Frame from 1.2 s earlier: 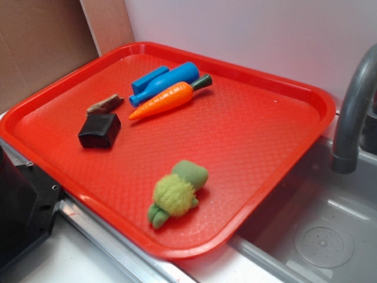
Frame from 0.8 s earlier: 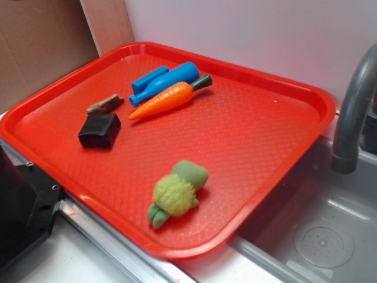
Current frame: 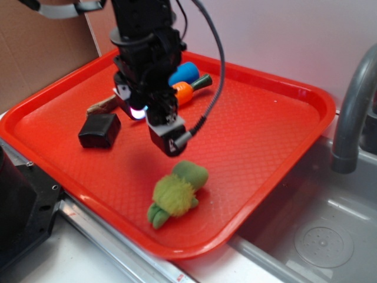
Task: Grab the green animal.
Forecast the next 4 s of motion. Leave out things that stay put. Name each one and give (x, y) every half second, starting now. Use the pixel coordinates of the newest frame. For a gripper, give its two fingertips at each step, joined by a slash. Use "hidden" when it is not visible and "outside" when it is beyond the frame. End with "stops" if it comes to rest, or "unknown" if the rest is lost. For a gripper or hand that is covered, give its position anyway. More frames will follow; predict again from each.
green plush animal: (177, 192) (177, 192) (177, 192) (176, 193) (174, 196) (172, 198) (120, 150) (62, 75) (41, 42)
robot's right gripper: (144, 119)/(172, 146) (132, 105)/(157, 138) (172, 126)/(197, 162) (190, 160)/(216, 199) (165, 161)/(189, 201) (191, 184)/(213, 222) (161, 150)/(176, 183) (63, 64)/(82, 85) (94, 39)/(115, 50)

